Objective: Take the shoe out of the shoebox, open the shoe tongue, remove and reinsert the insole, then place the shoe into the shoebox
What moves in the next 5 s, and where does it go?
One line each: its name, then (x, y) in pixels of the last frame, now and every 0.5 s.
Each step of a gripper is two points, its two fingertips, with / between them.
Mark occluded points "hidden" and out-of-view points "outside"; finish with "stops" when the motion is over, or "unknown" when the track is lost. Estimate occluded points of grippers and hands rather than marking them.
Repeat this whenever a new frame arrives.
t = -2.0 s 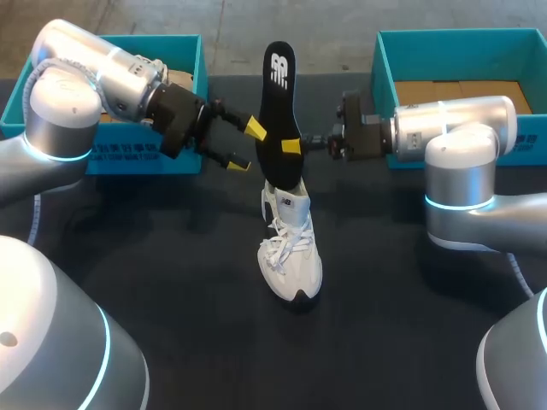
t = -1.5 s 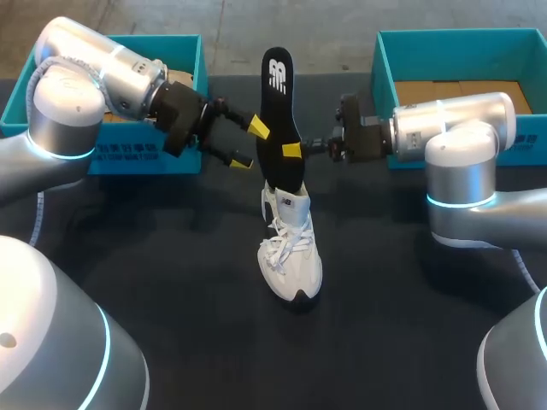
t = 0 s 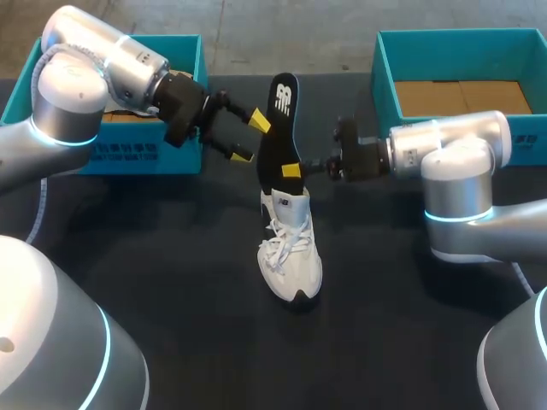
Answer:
black insole: (280, 149) (282, 150) (284, 156) (285, 157) (285, 157) (285, 161) (282, 169) (284, 172) (285, 172) (282, 182) (282, 192)
robot's right gripper: (283, 171)/(283, 171) (284, 174)/(285, 174) (286, 183)/(286, 183) (287, 181)/(288, 178) (284, 170)/(285, 166) (275, 164)/(275, 164) (275, 175)/(275, 175) (274, 183)/(275, 180) (280, 172)/(281, 170) (277, 181)/(277, 181) (274, 190)/(275, 189)

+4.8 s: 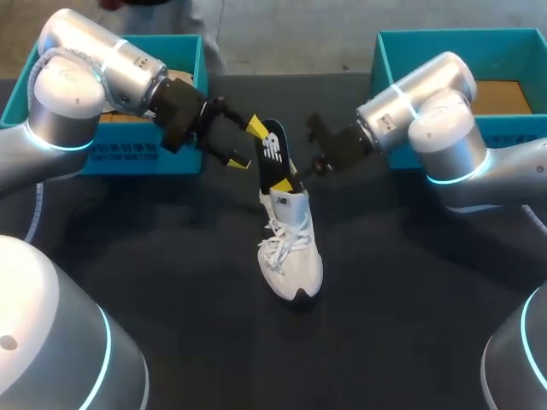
black insole: (281, 192) (282, 191) (283, 191) (284, 200) (285, 203) (285, 203) (284, 209) (284, 217) (285, 216) (286, 216) (285, 222)
robot's right gripper: (275, 193)/(275, 193) (276, 182)/(278, 181) (280, 172)/(280, 171) (279, 181)/(279, 181) (279, 183)/(280, 182) (273, 175)/(275, 173) (270, 182)/(271, 182) (272, 194)/(272, 194) (274, 184)/(277, 183) (280, 175)/(280, 175) (276, 190)/(276, 190)

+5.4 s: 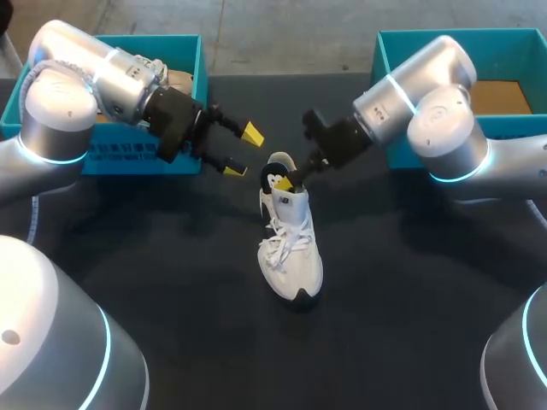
robot's left gripper: (260, 143)/(245, 170) (260, 143)/(245, 170) (259, 143)/(244, 170) (258, 144)/(242, 171) (258, 145)/(242, 172) (257, 147)/(241, 174) (257, 141)/(240, 167) (249, 127)/(231, 152) (240, 110)/(221, 135) (234, 104)/(215, 129) (232, 98)/(210, 124)
robot's right gripper: (277, 192)/(278, 191) (275, 180)/(279, 178) (274, 176)/(275, 176) (274, 188)/(274, 188) (269, 181)/(274, 179) (267, 158)/(274, 154) (277, 149)/(277, 149) (286, 156)/(286, 156) (288, 153)/(288, 153) (285, 170)/(285, 170) (281, 174)/(281, 174)

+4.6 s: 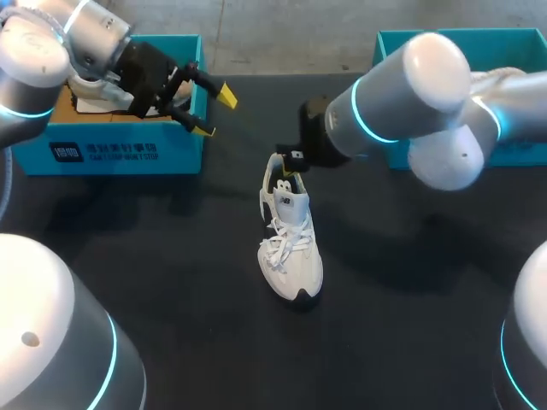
robot's left gripper: (233, 106)/(213, 130) (231, 97)/(208, 123) (225, 91)/(202, 116) stops
robot's right gripper: (285, 171)/(285, 171) (280, 175)/(280, 175) (279, 181)/(279, 181) (280, 190)/(280, 190) (284, 196)/(284, 196) (291, 206)/(291, 206) (289, 214)/(289, 214) (288, 195)/(288, 195) (290, 196)/(290, 196) (287, 197)/(287, 197) (285, 188)/(285, 188)

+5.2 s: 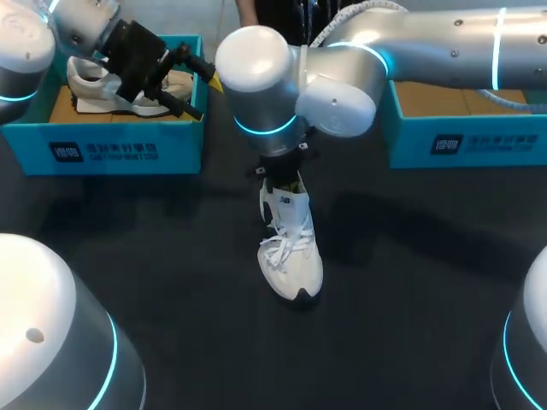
robot's right gripper: (289, 186)/(289, 186) (285, 192)/(285, 192) (281, 193)/(281, 193) (289, 195)/(289, 195) (287, 203)/(287, 203) (274, 206)/(302, 204) (266, 206)/(310, 200) (263, 205)/(307, 198) (260, 205)/(305, 199) (265, 220)/(294, 217) (283, 216)/(298, 214)

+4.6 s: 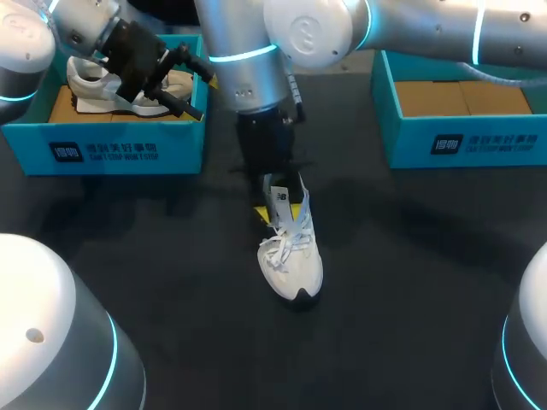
robot's right gripper: (271, 221)/(294, 220) (283, 212)/(297, 210) (278, 198)/(292, 196) (265, 203)/(282, 200) (274, 204)/(292, 202) (278, 194)/(297, 191) (280, 188)/(298, 184) (265, 170)/(282, 159) (271, 172)/(283, 152) (274, 181)/(293, 148) (279, 174)/(291, 138)

